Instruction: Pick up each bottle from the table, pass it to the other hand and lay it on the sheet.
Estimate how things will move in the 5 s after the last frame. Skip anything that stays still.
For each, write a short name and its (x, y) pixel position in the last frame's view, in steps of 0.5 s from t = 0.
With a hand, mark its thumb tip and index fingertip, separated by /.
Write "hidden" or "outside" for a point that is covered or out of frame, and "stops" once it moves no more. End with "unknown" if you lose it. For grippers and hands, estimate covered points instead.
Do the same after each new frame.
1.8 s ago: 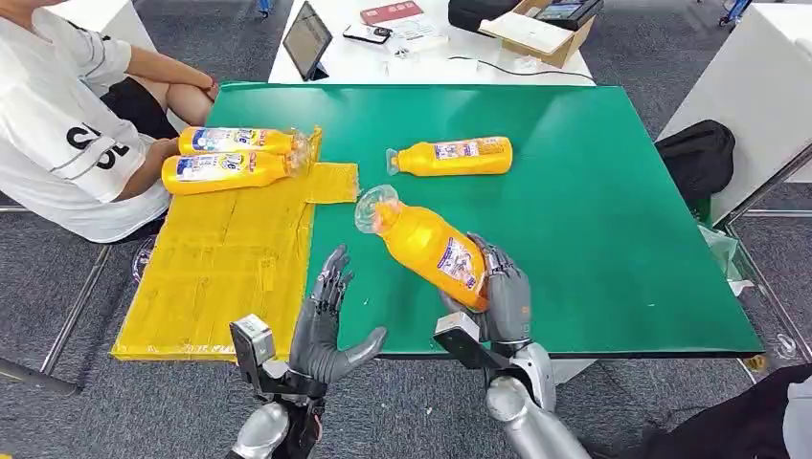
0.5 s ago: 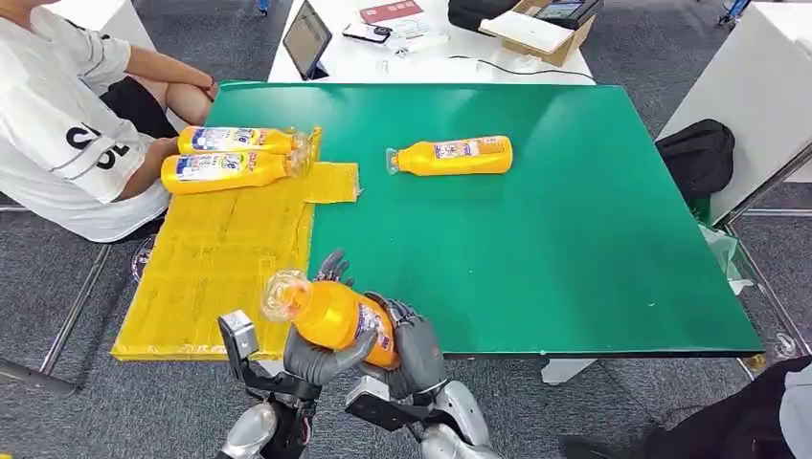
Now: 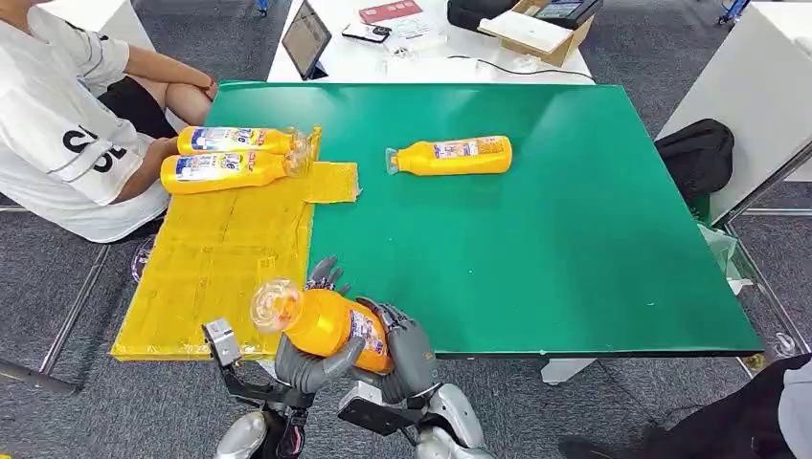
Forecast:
orange detergent bottle: (329, 326) (330, 327) (330, 326) (317, 310) (260, 264) (219, 241) (194, 240) (212, 264) (218, 266) stops
orange detergent bottle: (453, 156) (453, 156) (453, 156) (455, 161) (463, 199) (461, 273) (459, 287) stops
white handheld controller: hidden hidden hidden hidden hidden (787, 165) (741, 159) (697, 163) (684, 169) (700, 168) (721, 155)
left robot hand: (362, 339)/(337, 269) (365, 333)/(343, 282) (367, 331)/(343, 277) (353, 312)/(330, 262) (295, 258)/(256, 222) (254, 242)/(208, 212) (220, 256)/(233, 199) (241, 276)/(259, 233) (249, 279)/(266, 236) (251, 277)/(262, 227) (261, 273)/(265, 224)
right robot hand: (351, 366)/(360, 299) (351, 368)/(358, 302) (348, 369)/(358, 299) (342, 374)/(360, 287) (355, 371)/(355, 274) (365, 343)/(371, 246) (375, 340)/(376, 240) (367, 342)/(363, 246) (362, 340)/(358, 248) stops
human hand on the left: (185, 141)/(193, 151) (184, 141)/(192, 151) (175, 89)/(191, 96) (375, 142)/(398, 155) (407, 187)/(414, 200) (387, 247)/(395, 267) (391, 262)/(399, 285) (369, 169)/(387, 178) (258, 50)/(274, 61) (186, 57)/(200, 61) (191, 75)/(203, 88)
human hand on the right: outside outside outside outside outside (804, 111)/(792, 114) (768, 110)/(743, 116) (712, 119)/(681, 129) (692, 127)/(662, 138) (709, 124)/(675, 134) (749, 95)/(713, 106)

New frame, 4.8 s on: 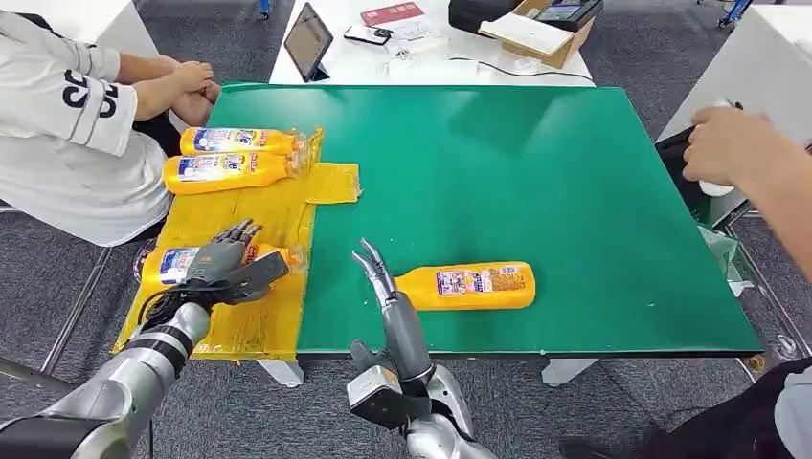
orange detergent bottle: (219, 266) (219, 266) (220, 262) (222, 238) (224, 214) (226, 200) stops
left robot hand: (254, 276)/(260, 226) (271, 269)/(271, 221) (285, 265)/(276, 220) (287, 276)/(252, 231) (290, 287)/(228, 242) (305, 297)/(229, 249) (322, 300)/(249, 248) (335, 302)/(268, 246) (340, 303)/(276, 246) (341, 303)/(279, 246) (348, 305)/(287, 248)
right robot hand: (357, 342)/(353, 252) (362, 337)/(360, 250) (373, 329)/(375, 245) (404, 314)/(417, 234) (435, 299)/(458, 223) (453, 293)/(483, 222) (456, 301)/(478, 237) (454, 306)/(467, 250) (456, 306)/(470, 249) (457, 304)/(472, 249) (461, 296)/(475, 250)
human hand on the left: (203, 67)/(214, 77) (174, 86)/(185, 103) (149, 101)/(160, 123) (142, 99)/(156, 114) (135, 97)/(151, 106) (153, 139)/(167, 148) (166, 160)/(177, 170) stops
human hand on the right: (733, 112)/(694, 119) (773, 71)/(743, 85) (804, 38)/(782, 58) outside outside outside outside outside outside outside outside

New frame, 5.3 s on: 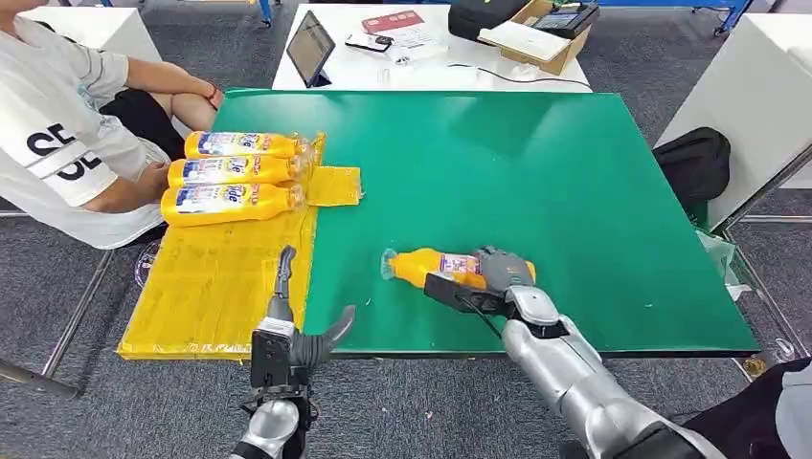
orange detergent bottle: (462, 271) (461, 264) (433, 247) (436, 246) (414, 262) (365, 295) (328, 318) (319, 322) (312, 320) (310, 320) (283, 296)
left robot hand: (351, 306)/(292, 249) (354, 306)/(295, 249) (350, 306)/(289, 251) (370, 322)/(335, 261) (369, 326)/(339, 262) (371, 330)/(343, 263) (368, 335)/(344, 267) (359, 335)/(342, 278) (354, 327)/(340, 285) (353, 323)/(335, 284) (324, 294)/(296, 261)
right robot hand: (463, 290)/(477, 251) (465, 285)/(479, 249) (447, 284)/(466, 240) (444, 284)/(471, 229) (427, 302)/(449, 246) (388, 335)/(398, 270) (357, 359)/(358, 288) (346, 363)/(345, 293) (342, 363)/(340, 293) stops

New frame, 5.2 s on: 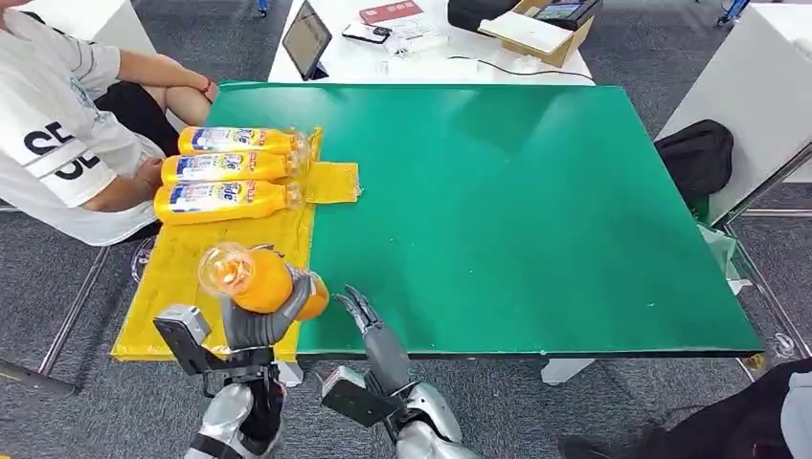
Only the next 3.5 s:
orange detergent bottle: (265, 282) (236, 260) (214, 245) (200, 257) (204, 260) (211, 255) (208, 261) (212, 264)
white handheld controller: hidden (750, 162) (695, 167) (672, 179) (672, 180) (674, 181) (719, 161) hidden
left robot hand: (306, 276)/(273, 247) (275, 252)/(206, 237) (232, 261)/(247, 214) (222, 271)/(236, 233) (223, 273)/(234, 233) (227, 268)/(225, 227) (242, 270)/(241, 226) (266, 246)/(261, 213)
right robot hand: (339, 370)/(336, 297) (351, 336)/(358, 270) (359, 332)/(363, 261) (372, 321)/(377, 240) (375, 321)/(380, 241) (377, 321)/(382, 245) (379, 322)/(383, 249) (379, 326)/(384, 252)
human hand on the right: outside (782, 119)/(743, 123) (712, 126)/(681, 133) (685, 141)/(656, 147) (680, 143)/(650, 152) (680, 145)/(648, 156) (779, 128)/(699, 127) (799, 46)/(773, 86)

